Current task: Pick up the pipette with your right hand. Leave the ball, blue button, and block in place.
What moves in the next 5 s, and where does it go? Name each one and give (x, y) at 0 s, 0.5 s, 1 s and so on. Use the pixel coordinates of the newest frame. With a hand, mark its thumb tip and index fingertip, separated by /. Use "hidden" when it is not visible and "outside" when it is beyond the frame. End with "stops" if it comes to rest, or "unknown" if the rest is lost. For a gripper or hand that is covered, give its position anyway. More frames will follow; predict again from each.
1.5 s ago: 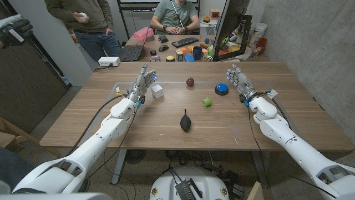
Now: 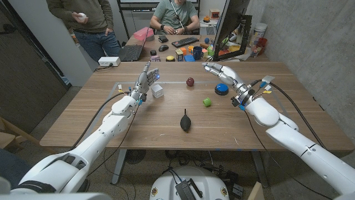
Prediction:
left robot hand: (150, 62)/(158, 69) (149, 62)/(157, 70) (148, 63)/(156, 71) (147, 64)/(155, 72) (147, 65)/(154, 72) (146, 66)/(154, 73) (147, 67)/(154, 75) (149, 68)/(155, 76) stops
right robot hand: (205, 68)/(202, 64) (190, 80)/(185, 71) (174, 91)/(167, 79) (167, 101)/(157, 87) (170, 107)/(158, 96) (173, 113)/(160, 105) (177, 117)/(163, 111) (183, 119)/(168, 113) (187, 122)/(171, 115) (191, 123)/(175, 116) (193, 123)/(178, 116)

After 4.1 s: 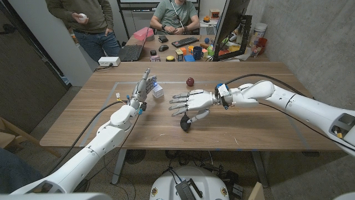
black rubber bulb pipette: (185, 122) (185, 122) (185, 122) (185, 122) (185, 122) (186, 122) (186, 122) (184, 115) (182, 109) (181, 102) (178, 90)
right robot hand: (187, 122)/(171, 116) (192, 123)/(176, 116) (193, 123)/(178, 116) (193, 123)/(178, 116) (193, 123)/(179, 118) (192, 122)/(181, 120) (191, 122)/(183, 122) (190, 116)/(181, 114) (188, 109)/(179, 107) (186, 103)/(177, 99) (184, 91)/(175, 86)

